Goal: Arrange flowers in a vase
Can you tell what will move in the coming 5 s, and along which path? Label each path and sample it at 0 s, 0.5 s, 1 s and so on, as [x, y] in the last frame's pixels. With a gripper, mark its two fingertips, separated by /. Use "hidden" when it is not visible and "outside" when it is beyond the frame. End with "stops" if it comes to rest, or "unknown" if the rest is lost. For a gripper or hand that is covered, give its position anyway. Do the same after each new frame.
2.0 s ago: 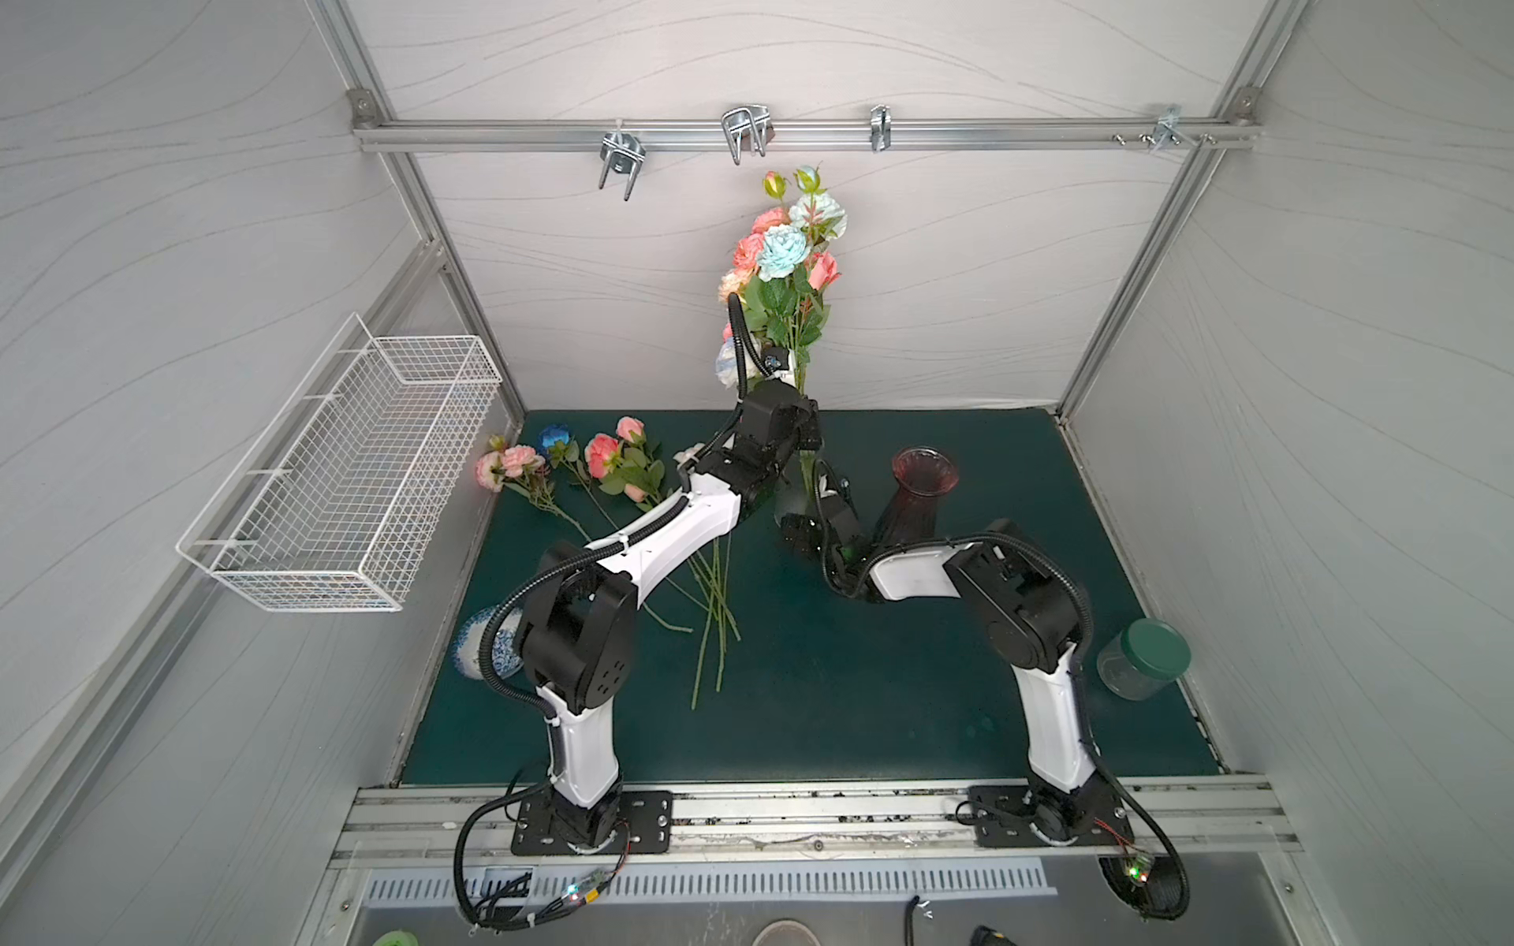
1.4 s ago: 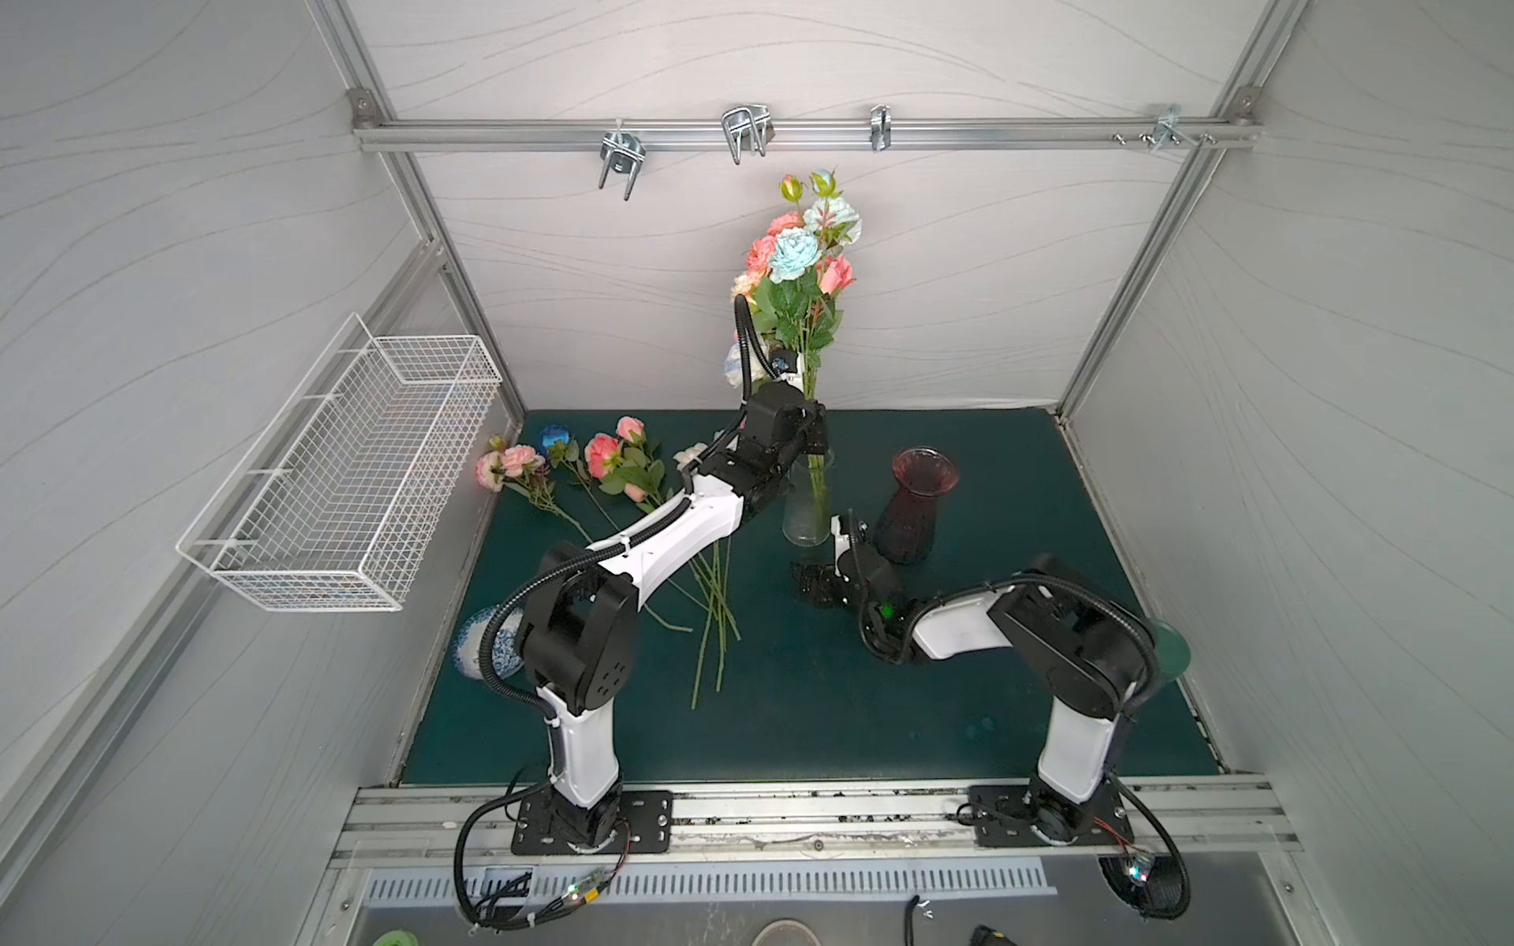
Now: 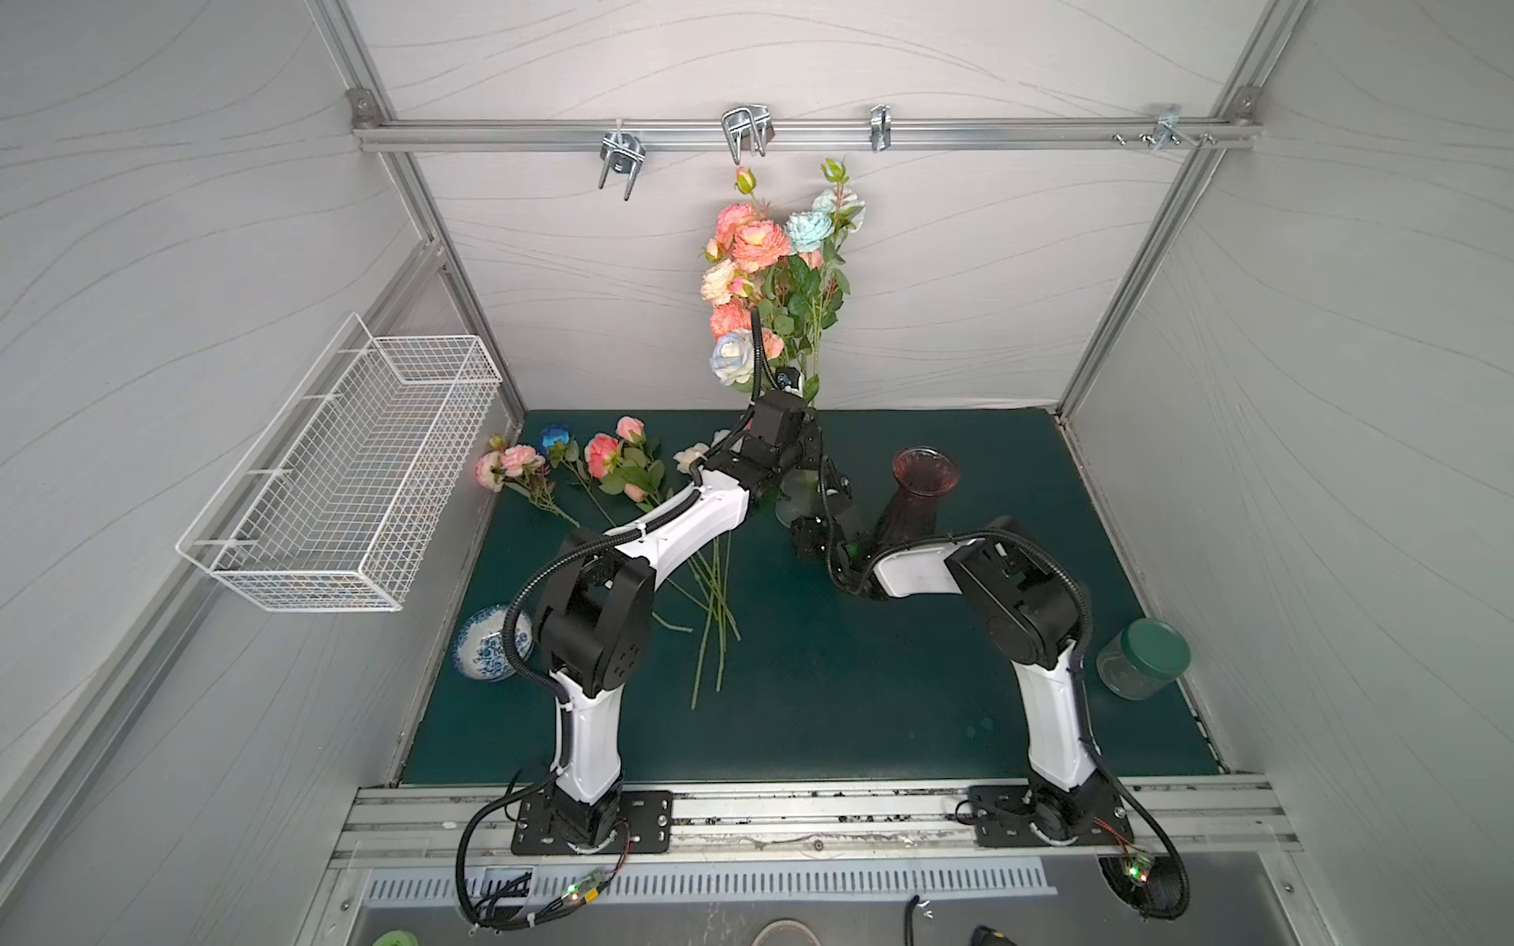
dark red glass vase: [913, 504] [913, 504] [913, 504] [913, 504] [913, 504] [913, 504] [911, 507] [899, 526] [842, 558] stops
left gripper: [804, 423]/[814, 426] [804, 423]/[816, 428] [781, 433]/[814, 447] [778, 458]/[815, 473] [776, 482]/[816, 499] [729, 536]/[770, 558] [687, 580]/[730, 605] [666, 581]/[715, 601] [636, 587]/[687, 606] [620, 574]/[669, 593] [608, 556]/[653, 573]
right gripper: [790, 530]/[821, 506] [795, 568]/[816, 551] [804, 575]/[818, 556] [820, 583]/[826, 561] [835, 591]/[833, 565] [893, 528]/[892, 509] [936, 482]/[936, 469] [921, 506]/[923, 494] [863, 532]/[863, 520] stops

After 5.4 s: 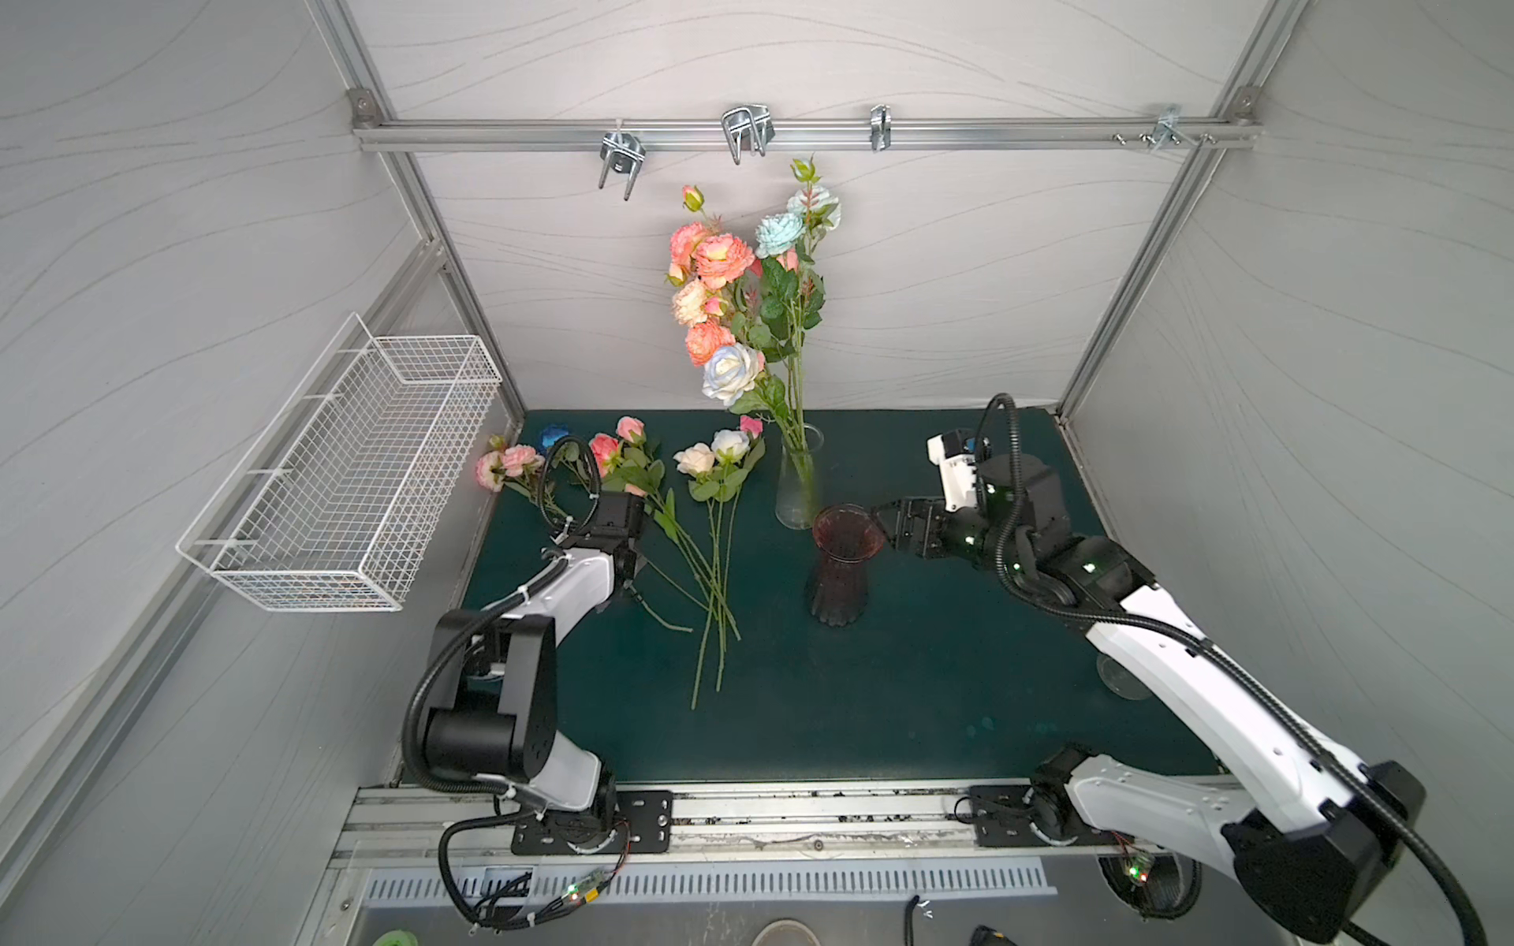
pink peony spray: [549, 501] [549, 501] [549, 501] [547, 488] [586, 396] [762, 297] [896, 228] [896, 230] [908, 310] [933, 400] [953, 411]
left gripper: [598, 542]/[641, 558] [606, 549]/[634, 570] [617, 565]/[625, 570] [633, 550]/[641, 555] [661, 538]/[671, 543] [760, 523]/[770, 528] [856, 487]/[865, 492] [871, 468]/[880, 473] [861, 509]/[874, 516] [834, 524]/[864, 537] [744, 530]/[782, 548]
right gripper: [878, 532]/[873, 506] [918, 542]/[908, 506] [923, 551]/[911, 513] [928, 551]/[916, 513] [914, 534]/[929, 509] [925, 526]/[965, 502] [960, 535]/[1008, 507] [969, 550]/[1019, 519] [963, 553]/[1015, 523] [954, 554]/[1006, 526] [948, 558]/[999, 528]

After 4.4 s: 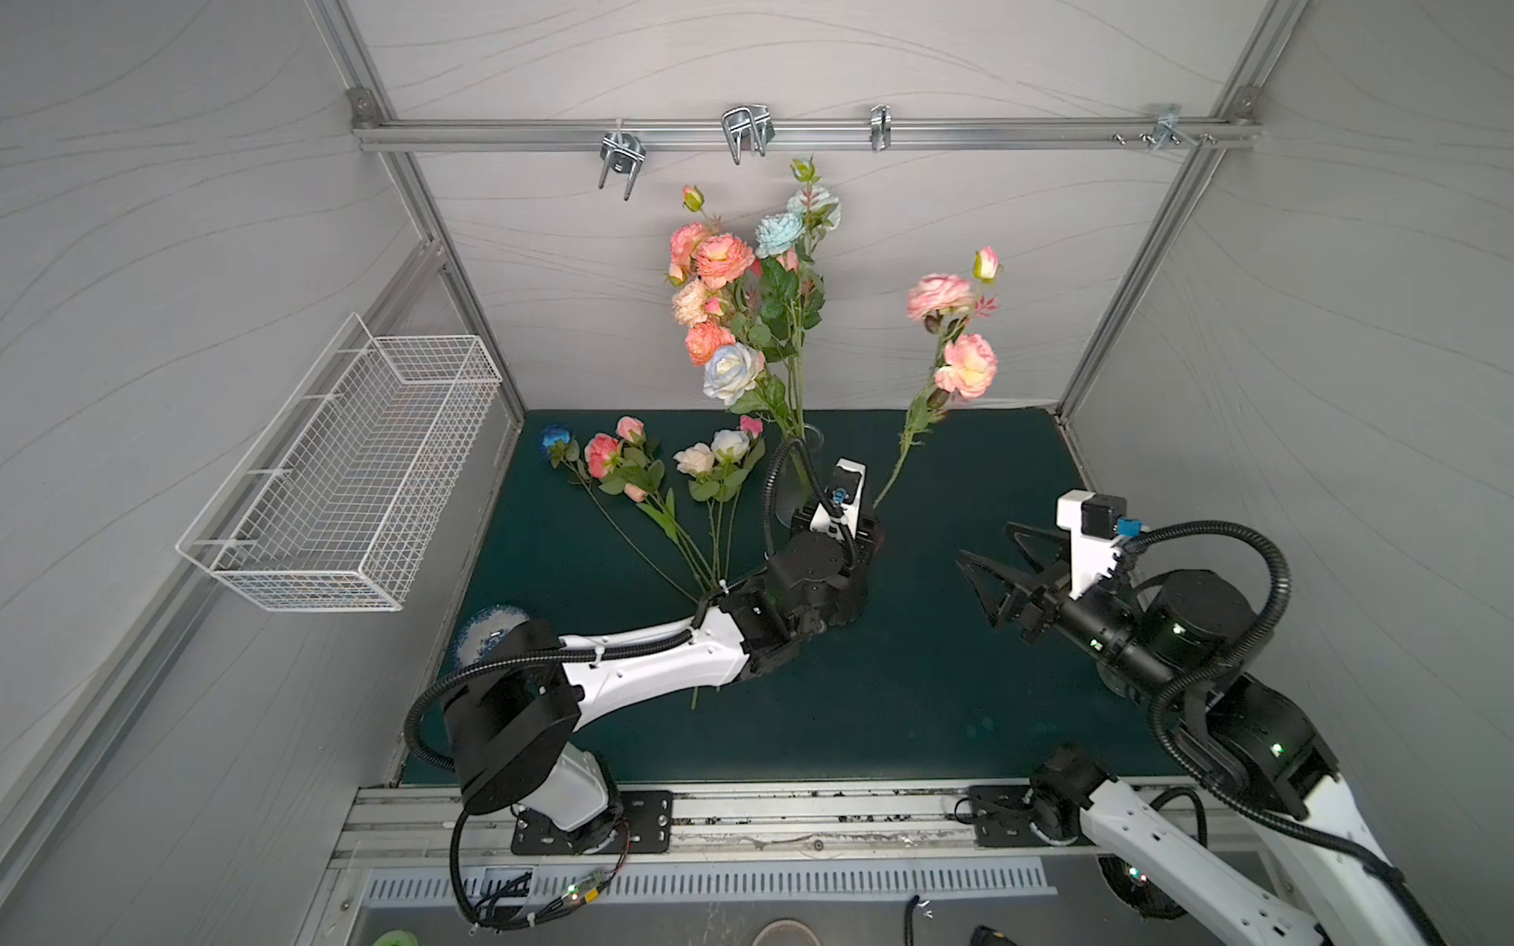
deep blue rose: [587, 485] [587, 485] [587, 485] [587, 485] [587, 484] [587, 482] [623, 430] [659, 377] [764, 285] [828, 306] [866, 392]
left gripper: [849, 523]/[878, 534] [771, 527]/[809, 546] [636, 539]/[674, 556] [609, 521]/[645, 533] [597, 512]/[624, 520] [603, 513]/[613, 518] [643, 507]/[653, 512] [683, 500]/[693, 505] [769, 475]/[779, 479] [813, 462]/[823, 465] [831, 489]/[844, 494]

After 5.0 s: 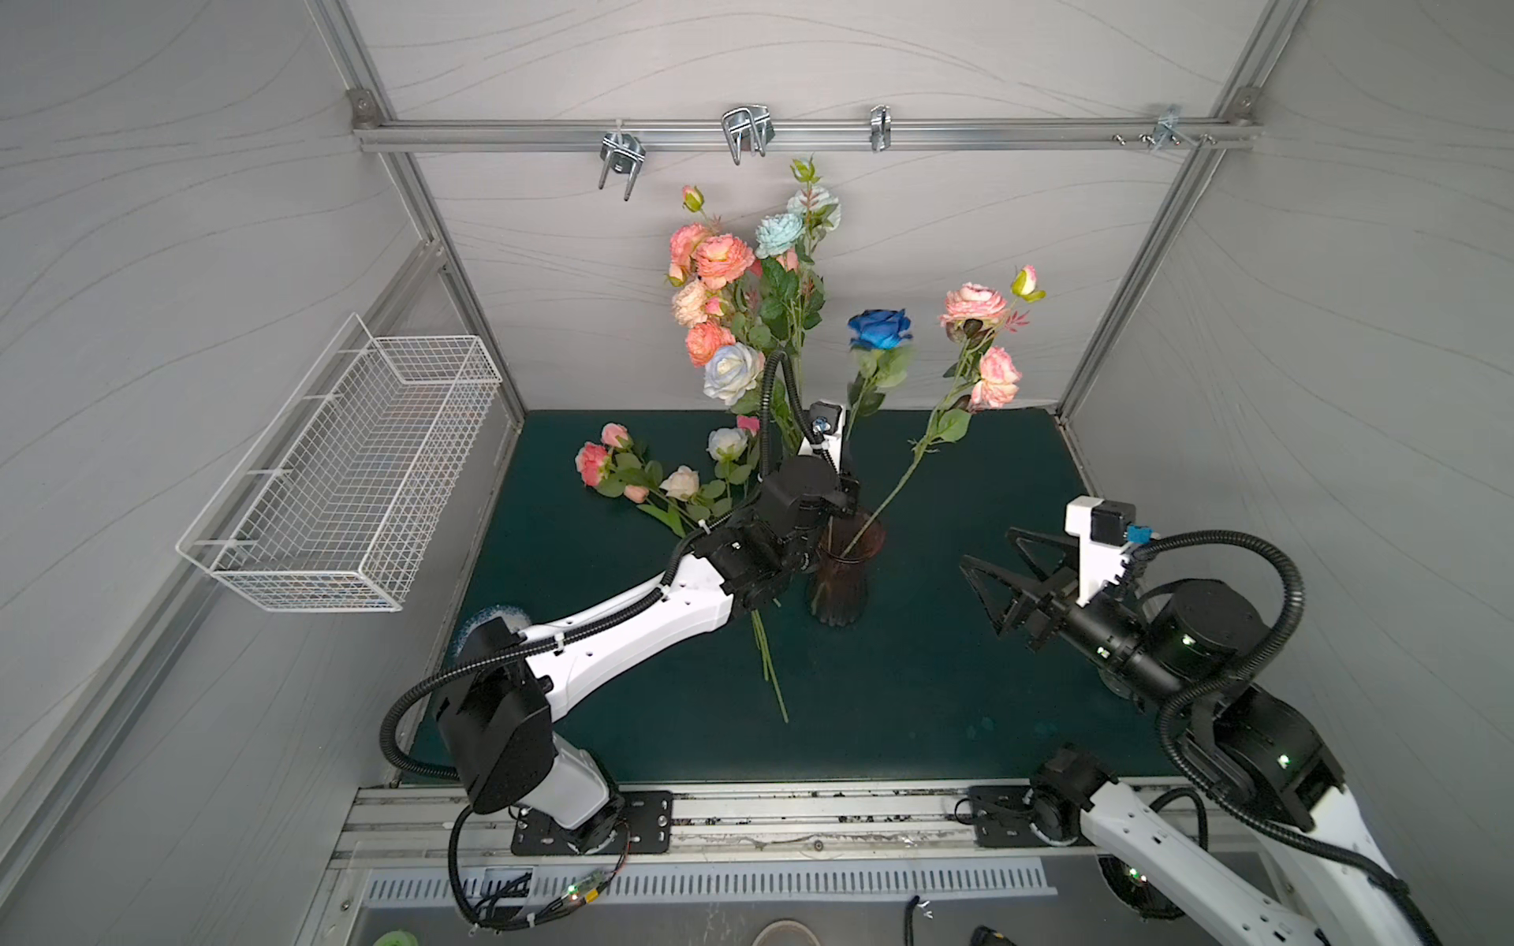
light pink rose: [646, 482] [646, 482] [646, 482] [646, 482] [640, 476] [599, 429] [557, 382] [541, 305] [562, 341] [582, 384] [600, 361]
coral red rose: [634, 497] [634, 497] [634, 497] [634, 497] [629, 492] [589, 453] [550, 415] [557, 404] [595, 455] [632, 506] [646, 527]
left gripper: [837, 487]/[849, 492] [746, 509]/[772, 520] [670, 521]/[710, 536] [675, 533]/[712, 533] [675, 544]/[707, 533] [645, 528]/[667, 524] [616, 513]/[628, 516] [608, 508]/[618, 513] [613, 508]/[622, 513] [617, 509]/[627, 514] [635, 509]/[645, 512]

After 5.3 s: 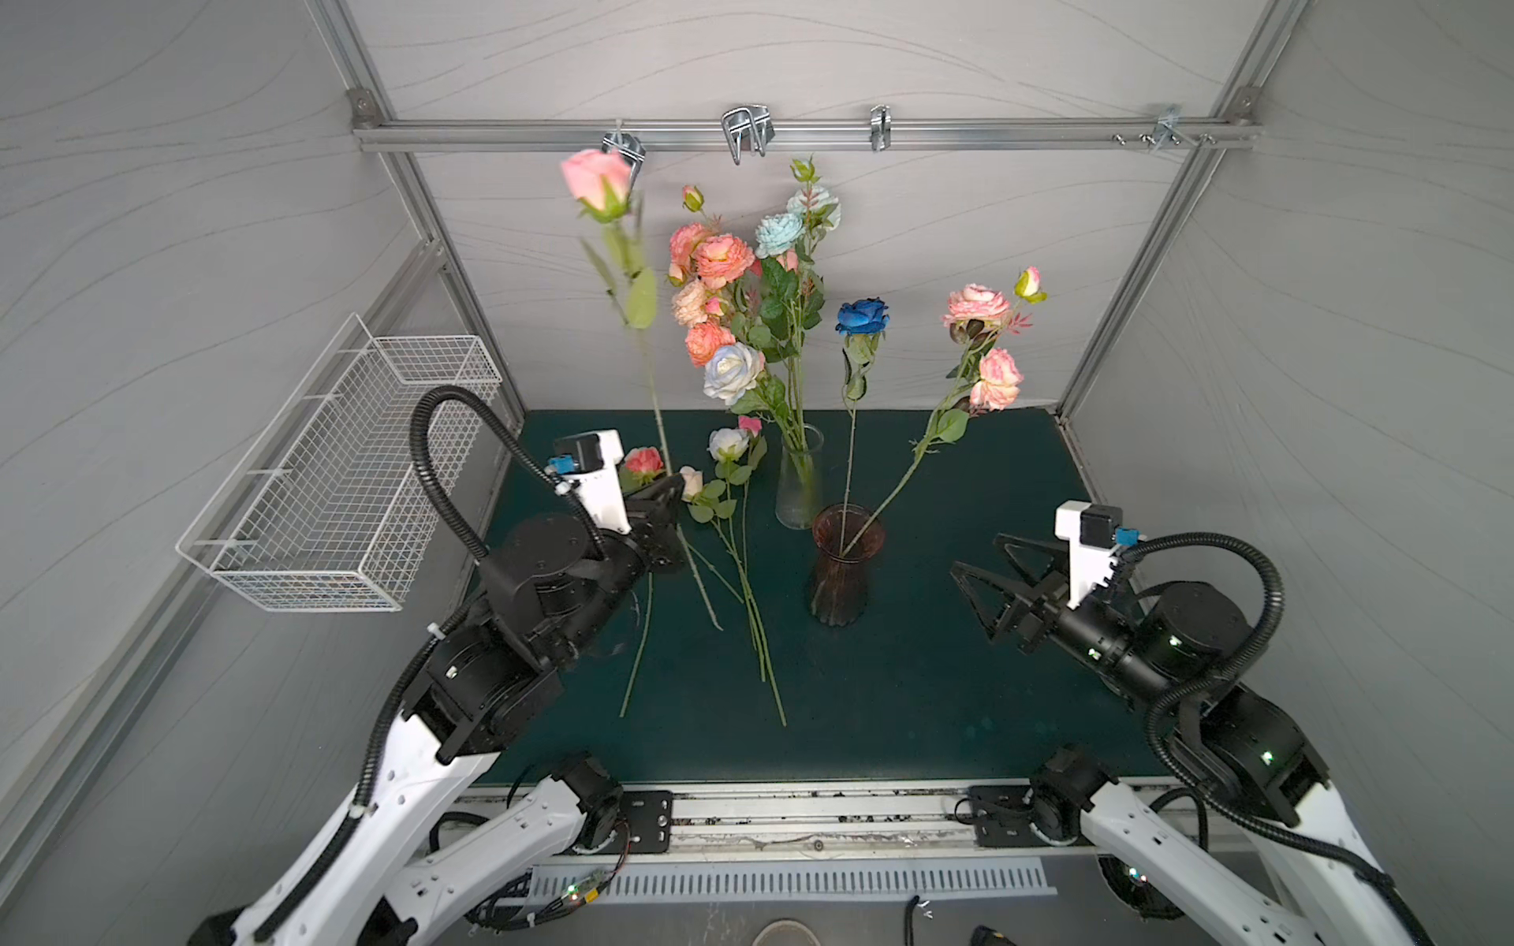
light pink rose: [632, 300] [897, 369] [984, 414] [984, 416] [989, 345] [934, 412] [879, 478] [865, 569] [883, 562] [869, 558] [868, 558]
coral red rose: [646, 527] [646, 527] [646, 527] [646, 527] [646, 527] [646, 527] [646, 527] [646, 527] [640, 529] [617, 534] [646, 398]
left gripper: [667, 501]/[677, 506] [820, 552]/[829, 556] [843, 590]/[854, 598] [775, 597]/[809, 615] [636, 575]/[679, 553] [649, 565]/[690, 557] [661, 555]/[702, 561] [657, 544]/[699, 558] [646, 547]/[678, 555] [648, 569]/[659, 571] [697, 497]/[706, 502]
right gripper: [949, 565]/[996, 537] [919, 553]/[954, 506] [897, 516]/[924, 480] [907, 481]/[911, 474] [916, 400]/[920, 390] [912, 448]/[934, 435] [908, 497]/[947, 479] [921, 540]/[969, 514] [960, 550]/[1012, 523] stops

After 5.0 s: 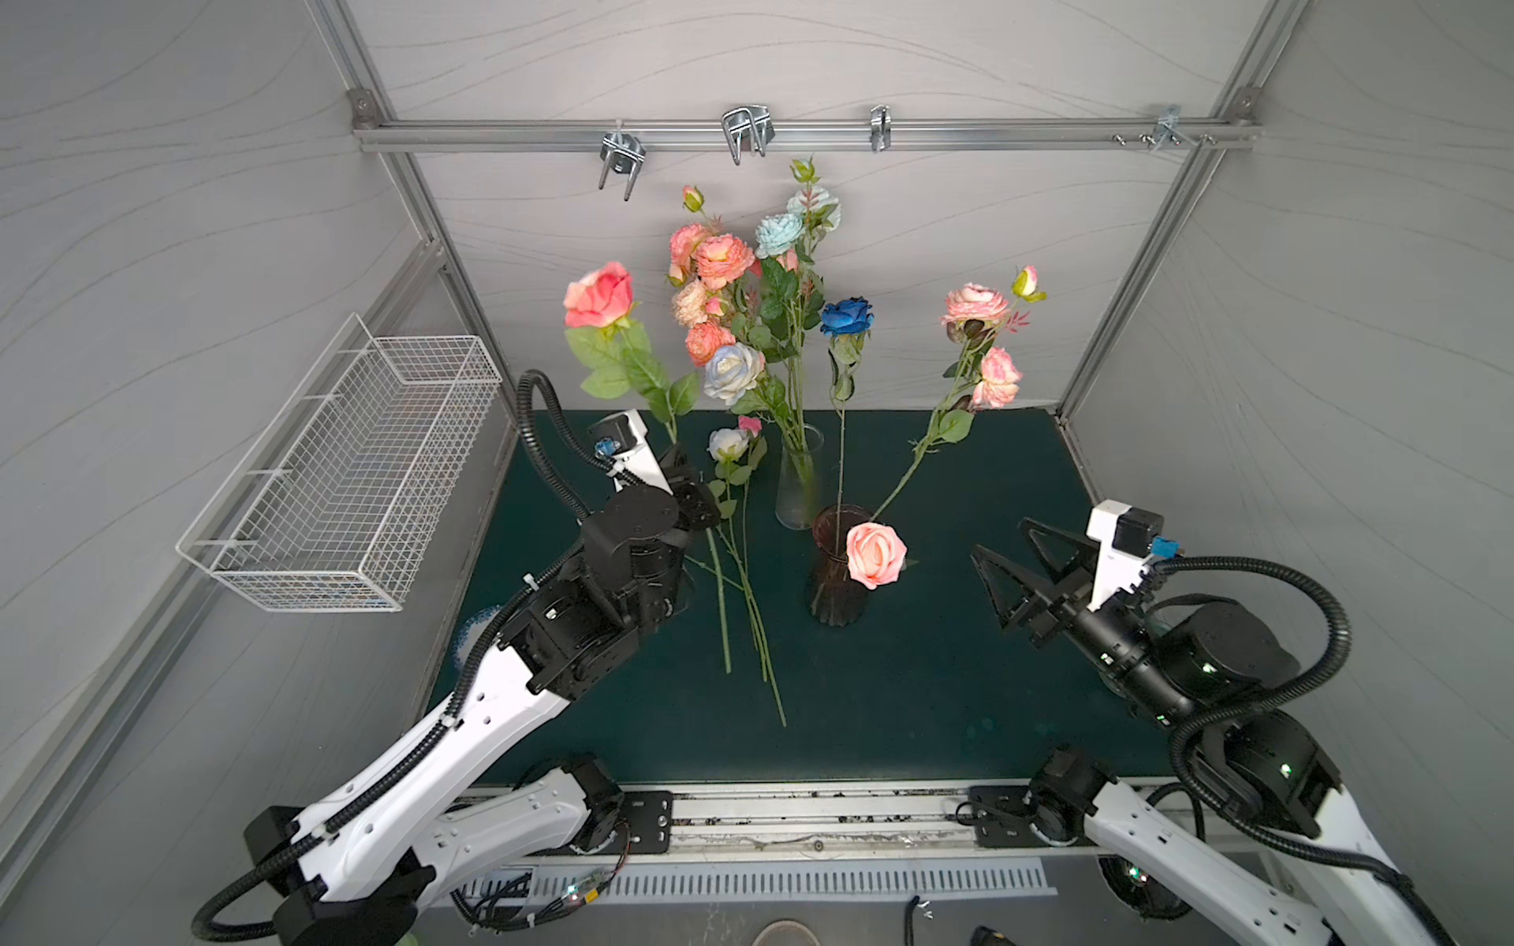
coral red rose: [648, 388] [766, 272] [800, 289] [809, 382] [820, 405] stops
pale pink tulip: [648, 537] [648, 537] [648, 537] [648, 537] [648, 537] [648, 537] [647, 538] [638, 544] [632, 526] [757, 395] [833, 381]
left gripper: [700, 492]/[710, 497] [804, 430]/[814, 435] [824, 417]/[834, 422] [822, 463]/[833, 468] [727, 488]/[758, 499] [665, 525]/[700, 530] [641, 553]/[663, 536] [642, 553]/[650, 549] [654, 554]/[664, 555] [778, 483]/[788, 485] [837, 471]/[847, 473]
right gripper: [972, 549]/[1022, 520] [979, 539]/[1031, 511] [981, 533]/[1036, 501] [970, 534]/[1027, 501] [974, 541]/[1028, 512] [982, 549]/[1036, 519] [998, 553]/[1057, 523] stops

